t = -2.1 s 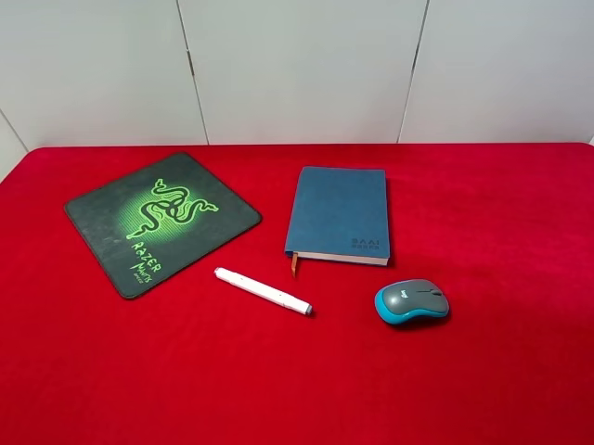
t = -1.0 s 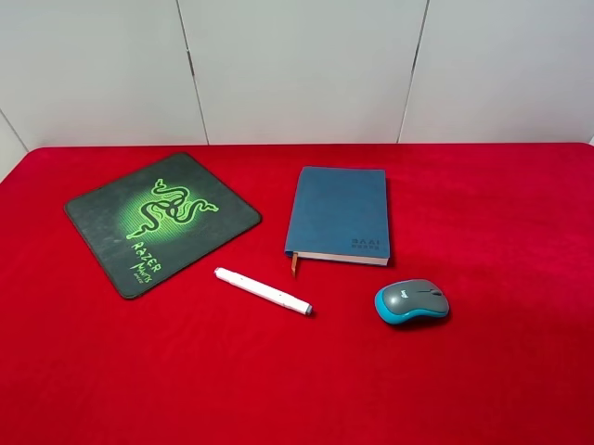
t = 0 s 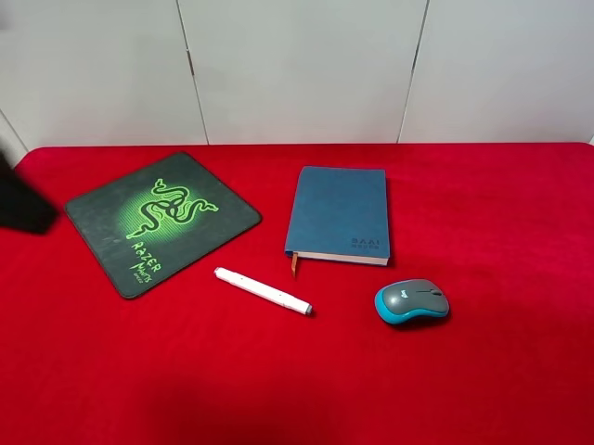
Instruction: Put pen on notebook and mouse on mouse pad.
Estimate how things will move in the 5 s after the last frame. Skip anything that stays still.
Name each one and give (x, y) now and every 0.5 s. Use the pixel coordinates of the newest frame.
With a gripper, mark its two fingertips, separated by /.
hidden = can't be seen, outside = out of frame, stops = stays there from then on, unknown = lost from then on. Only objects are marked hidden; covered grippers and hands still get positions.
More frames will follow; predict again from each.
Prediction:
grey and teal computer mouse: (412, 301) (412, 301) (412, 301) (412, 301) (412, 301) (412, 301) (412, 301) (413, 303) (416, 300) (410, 266) (349, 242)
left gripper: (48, 229)/(52, 219) (225, 231)/(228, 223) (328, 265)/(330, 258) (391, 293)/(391, 283) (416, 325)/(408, 282) (422, 335)/(410, 278) (426, 342)/(410, 276) (422, 323)/(414, 288) (426, 321)/(417, 286) (421, 291)/(413, 253) (360, 266)/(351, 230)

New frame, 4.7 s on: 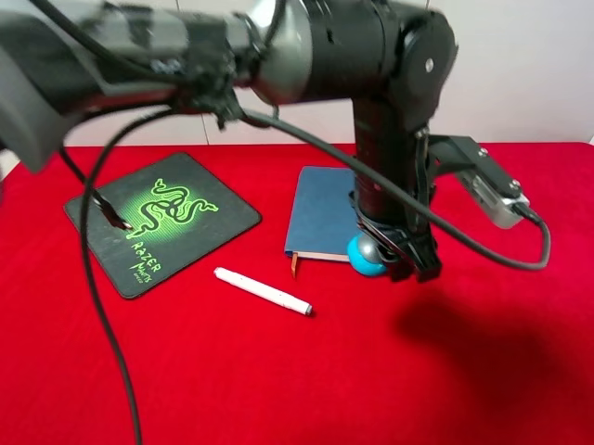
grey and teal computer mouse: (392, 254) (316, 233) (239, 212) (170, 206) (125, 197) (136, 208) (145, 221) (147, 226) stops
left gripper: (402, 280)/(395, 241) (327, 255)/(316, 221) (252, 230)/(237, 200) (186, 220)/(162, 196) (143, 207)/(112, 189) (152, 220)/(123, 202) (164, 228)/(123, 214) (169, 225)/(110, 216) (139, 210)/(89, 203) (89, 189)/(61, 185) (39, 169)/(32, 167)

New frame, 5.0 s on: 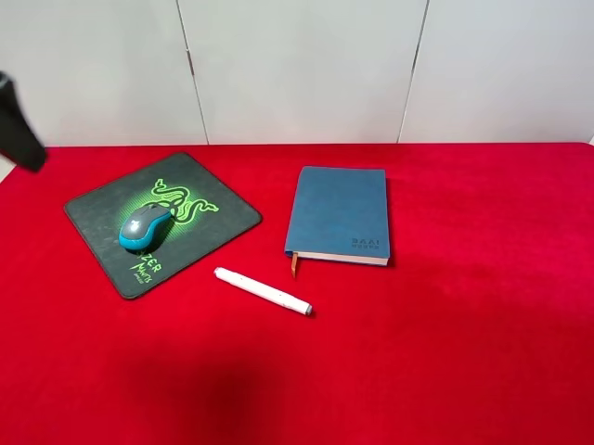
right gripper: outside outside outside outside outside outside outside outside (592, 204)/(592, 197) (477, 228)/(477, 220) (336, 260)/(336, 250)

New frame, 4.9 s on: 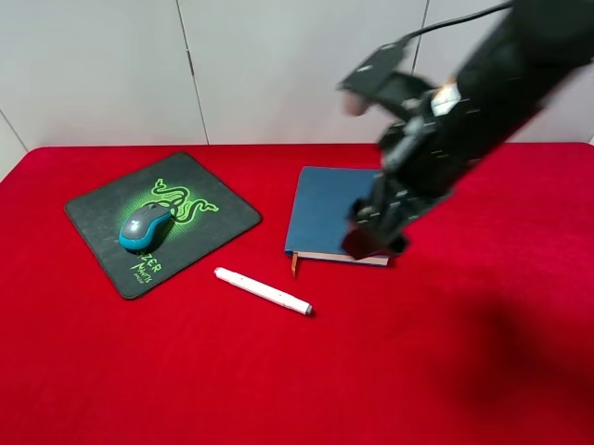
white marker pen: (264, 291) (264, 291) (264, 291) (264, 291) (264, 291) (264, 291) (265, 290) (266, 289) (268, 279) (269, 248) (281, 221)
right gripper: (350, 255)/(349, 246) (265, 287)/(270, 274) (243, 303)/(261, 269) (237, 314)/(268, 258) (238, 322)/(269, 265) (244, 322)/(268, 274) (251, 312)/(267, 280) (257, 301)/(267, 282) (261, 285)/(268, 273) (260, 251)/(268, 241) (271, 221)/(279, 212)

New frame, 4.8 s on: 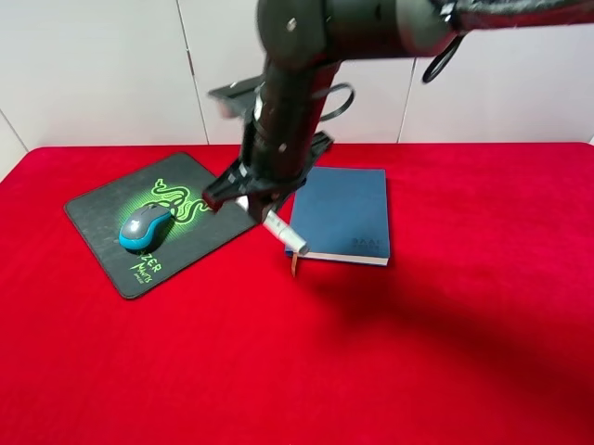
white marker pen: (269, 223) (298, 219) (328, 214) (342, 214) (344, 215) stops
right gripper: (258, 222)/(266, 213) (289, 219)/(299, 210) (321, 215)/(331, 207) (336, 216)/(346, 208) (325, 219)/(355, 205) (314, 218)/(367, 197) (319, 205)/(376, 184) (335, 184)/(398, 162) (369, 190)/(439, 165) (432, 234)/(506, 201) (518, 293)/(567, 266)

